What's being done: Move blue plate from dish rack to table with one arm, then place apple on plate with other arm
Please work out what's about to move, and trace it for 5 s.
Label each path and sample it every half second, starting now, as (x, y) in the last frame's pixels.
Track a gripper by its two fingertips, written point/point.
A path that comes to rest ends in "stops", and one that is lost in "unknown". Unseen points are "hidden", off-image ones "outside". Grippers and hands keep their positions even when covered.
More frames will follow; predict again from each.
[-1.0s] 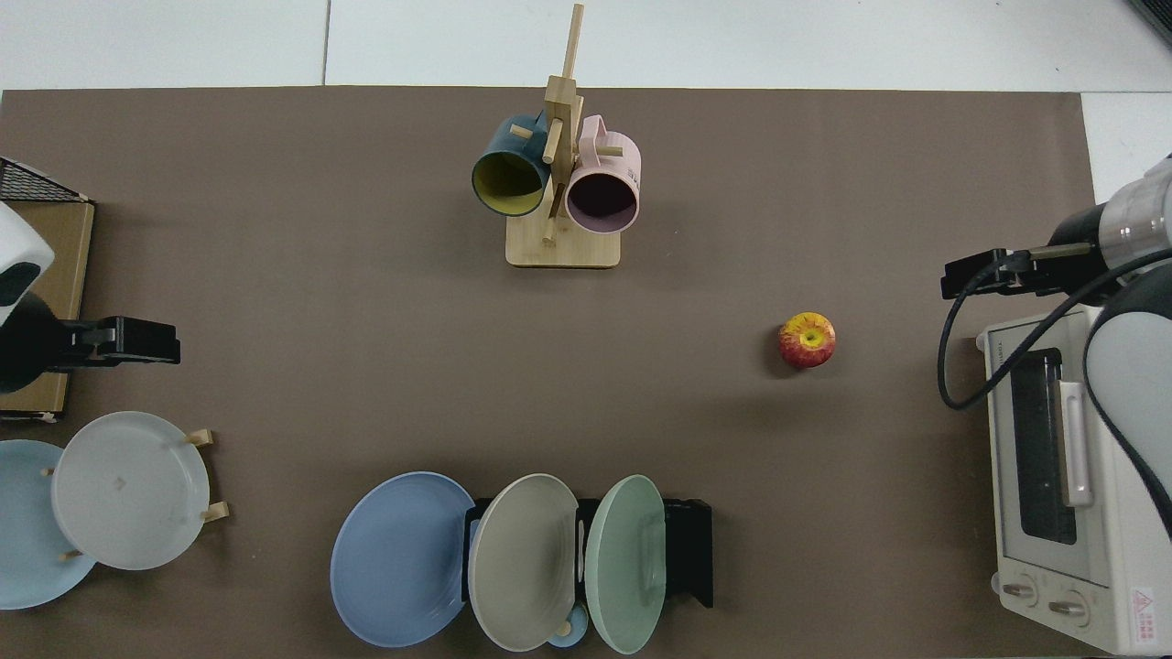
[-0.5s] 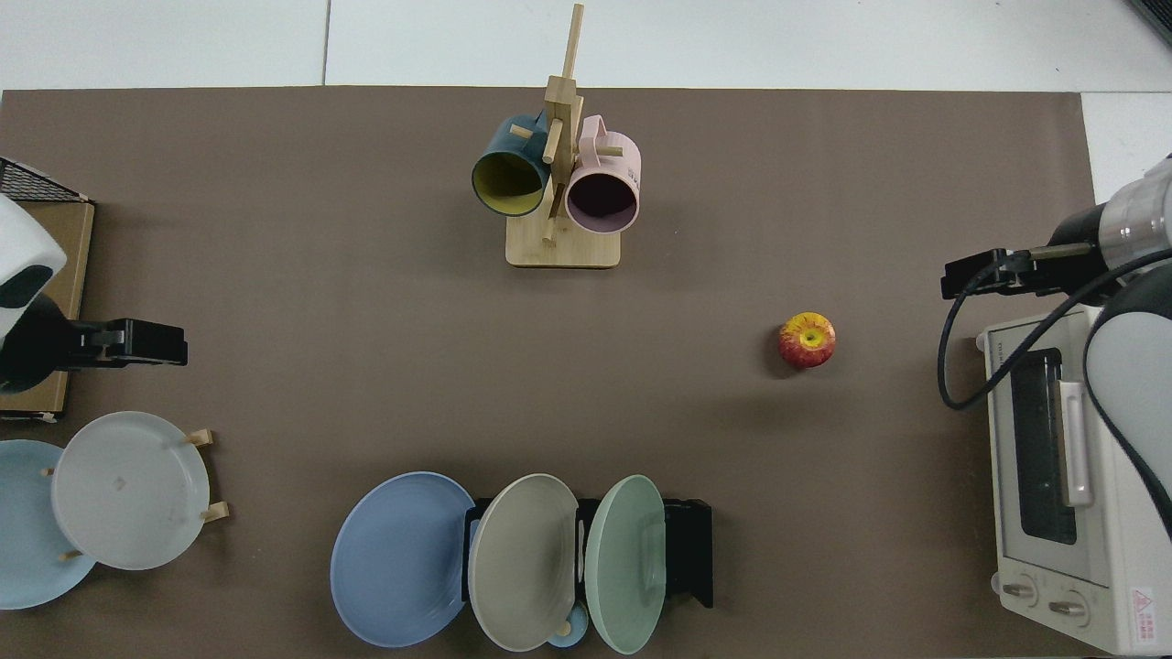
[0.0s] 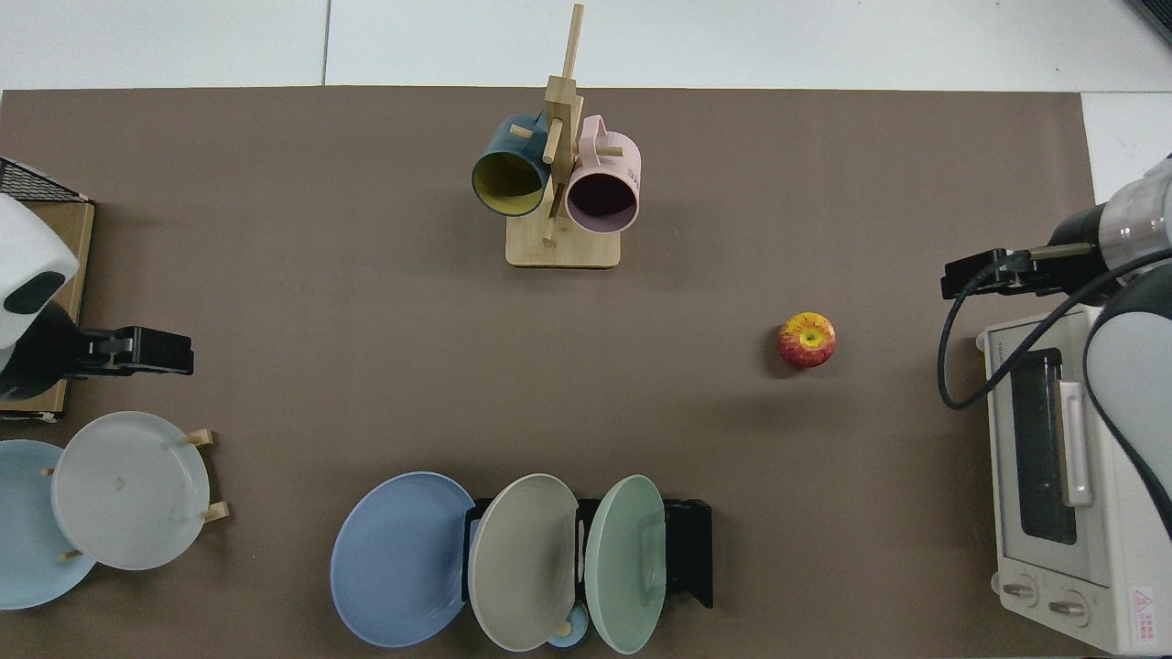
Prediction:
blue plate: (405, 558) (405, 558) (405, 558) (405, 558) (405, 558) (405, 557) (366, 525) (306, 458) (398, 372) (552, 379) (576, 395)
red and yellow apple: (806, 339) (806, 339) (806, 339) (806, 339) (806, 339) (806, 339) (806, 339) hidden hidden (862, 316) (877, 315)
robot's left gripper: (184, 364)/(83, 370) (270, 422)/(163, 428) (350, 508)/(257, 518) (368, 526)/(282, 532) (375, 539)/(305, 543) (355, 542)/(332, 543) (338, 524)/(329, 524) (194, 448)/(183, 449) (326, 361)/(318, 364) (501, 391)/(495, 393) (518, 400)/(512, 402)
robot's right gripper: (1035, 287)/(948, 290) (1035, 287)/(948, 290) (1041, 286)/(953, 289) (1022, 278)/(933, 278) (913, 265)/(833, 263) (860, 306)/(791, 306) (834, 326)/(770, 330) (827, 333)/(781, 334) (837, 324)/(789, 325) (896, 301)/(838, 302) (904, 298)/(844, 299)

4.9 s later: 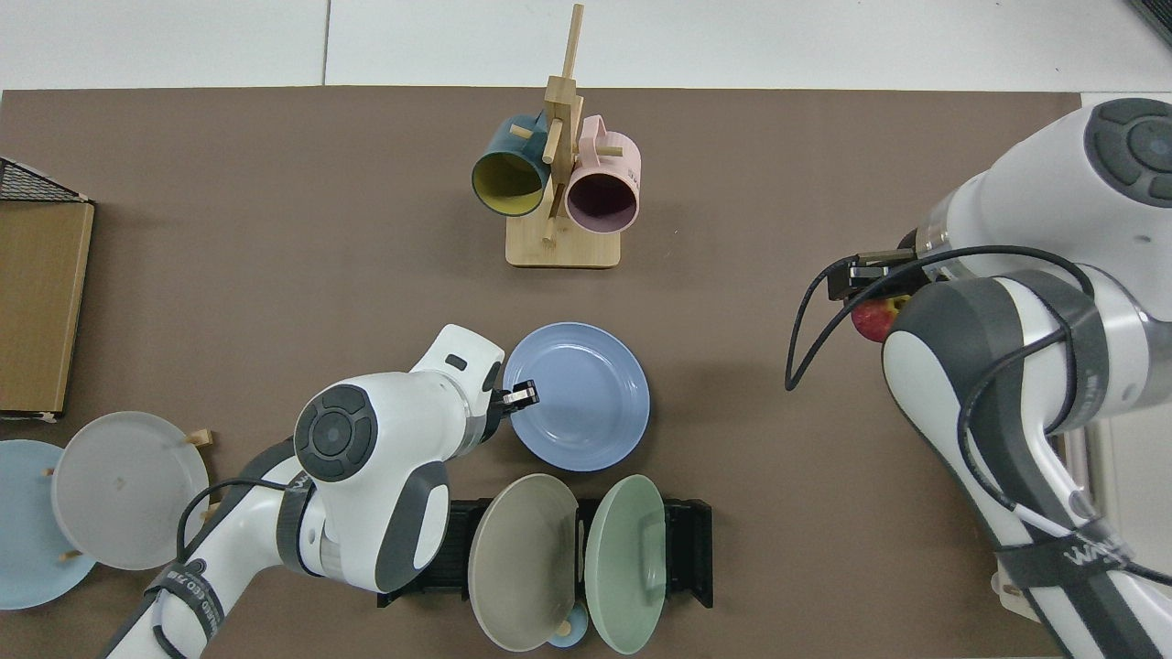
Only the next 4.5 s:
red and yellow apple: (879, 315) (865, 317) (830, 321) (719, 340) (629, 373) (588, 394) stops
robot's left gripper: (517, 401)/(511, 403) (521, 403)/(508, 407) (498, 388)/(434, 402) (371, 357)/(288, 373) (206, 376)/(106, 386) (185, 333)/(85, 337) (183, 313)/(85, 312) (183, 317)/(85, 315) (187, 318)/(89, 318) (190, 325)/(92, 325)
robot's right gripper: (907, 298)/(847, 298) (890, 301)/(831, 302) (856, 302)/(799, 305) (746, 324)/(691, 324) (631, 367)/(582, 361) (610, 393)/(564, 385) (645, 371)/(579, 359) (765, 285)/(689, 281) (986, 249)/(901, 253) (1023, 294)/(933, 295)

